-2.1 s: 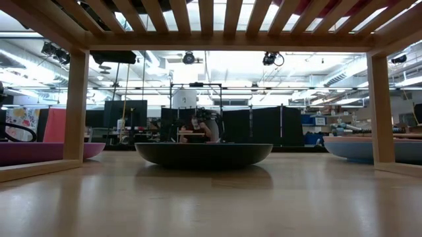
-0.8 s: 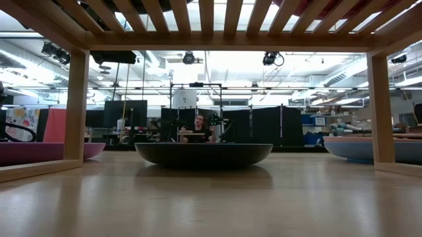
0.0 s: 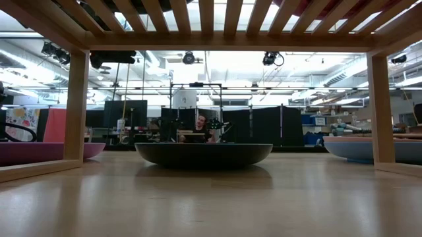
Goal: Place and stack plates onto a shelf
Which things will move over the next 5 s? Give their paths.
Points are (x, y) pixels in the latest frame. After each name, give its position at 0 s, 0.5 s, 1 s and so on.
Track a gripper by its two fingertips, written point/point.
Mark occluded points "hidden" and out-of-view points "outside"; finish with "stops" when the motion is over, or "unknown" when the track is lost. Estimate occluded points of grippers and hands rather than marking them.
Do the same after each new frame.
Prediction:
left gripper: (134, 62)/(136, 53) (97, 73)/(95, 57) (51, 65)/(58, 51) (36, 67)/(45, 50) outside outside outside outside outside outside outside

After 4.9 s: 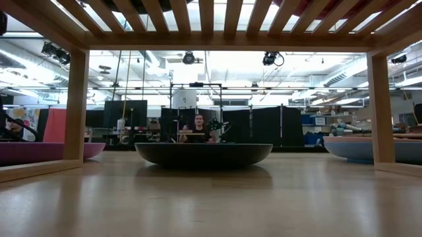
left gripper: outside outside outside (76, 18)/(73, 3) (83, 19)/(79, 3) (90, 20)/(86, 3) (94, 20)/(91, 3) (96, 20)/(92, 3) (96, 19)/(92, 3) (94, 16)/(90, 2) (90, 12)/(86, 2)

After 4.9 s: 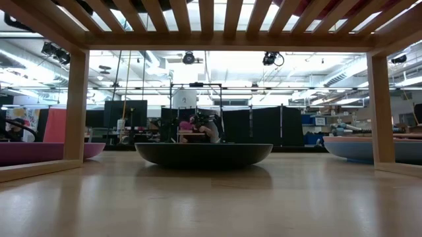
left gripper: (91, 13)/(87, 2) (86, 8)/(82, 1) (111, 25)/(107, 10) (135, 47)/(134, 33) (160, 69)/(161, 57) (167, 96)/(172, 85) (164, 127)/(173, 115) (162, 147)/(173, 134) (161, 147)/(172, 136) (160, 148)/(172, 138) (154, 150)/(166, 141)

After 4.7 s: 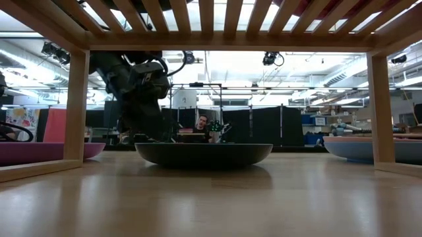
black plate: (204, 155) (202, 155) (201, 155) (199, 155) (198, 155) (175, 152) (185, 146) (205, 124) (225, 99) (231, 89) (233, 83)
left gripper: (160, 149)/(171, 138) (151, 151)/(162, 142) (145, 152)/(156, 145) (144, 152)/(155, 145) (144, 151)/(153, 146) (143, 149)/(148, 145) (149, 143)/(153, 139) (170, 127)/(173, 124) (194, 109)/(196, 106) (200, 100)/(201, 98) (201, 94)/(202, 92)
right gripper: outside outside outside outside outside outside outside outside (264, 43)/(274, 46) (261, 48)/(272, 51) (258, 54)/(268, 57)

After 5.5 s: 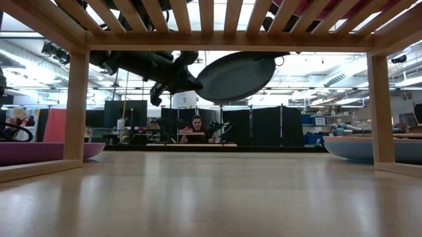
black plate: (235, 78) (241, 78) (242, 78) (254, 82) (244, 40) hidden hidden hidden (162, 3) (159, 3) (157, 3)
left gripper: (202, 88)/(203, 86) (206, 84)/(207, 81) (202, 86)/(208, 79) (203, 86)/(208, 80) (201, 86)/(203, 84) (154, 88)/(160, 83) (138, 88)/(143, 82) (136, 89)/(141, 84) stops
right gripper: (255, 59)/(265, 63) (258, 62)/(262, 64) (258, 62)/(263, 64) (269, 63)/(273, 65) (262, 26)/(266, 28) outside outside outside (187, 8)/(189, 14) (186, 7)/(188, 15) (185, 5)/(187, 17)

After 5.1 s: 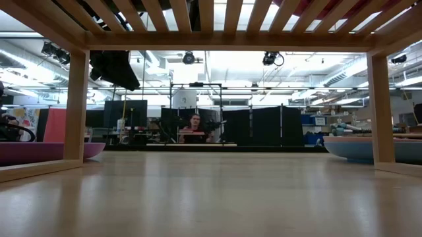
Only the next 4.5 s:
black plate: (157, 3) (153, 2) (150, 2) stops
left gripper: (134, 90)/(139, 86) (134, 90)/(139, 86) (133, 91)/(138, 86) (131, 93)/(136, 88) (126, 96)/(132, 91) (113, 106)/(118, 102) (101, 121)/(108, 118) (97, 132)/(103, 130) (94, 142)/(100, 140) (87, 145)/(100, 144)
right gripper: (185, 4)/(187, 17) (183, 3)/(186, 17) (184, 3)/(187, 18) (191, 3)/(191, 20) (196, 3)/(195, 22) outside outside outside outside outside

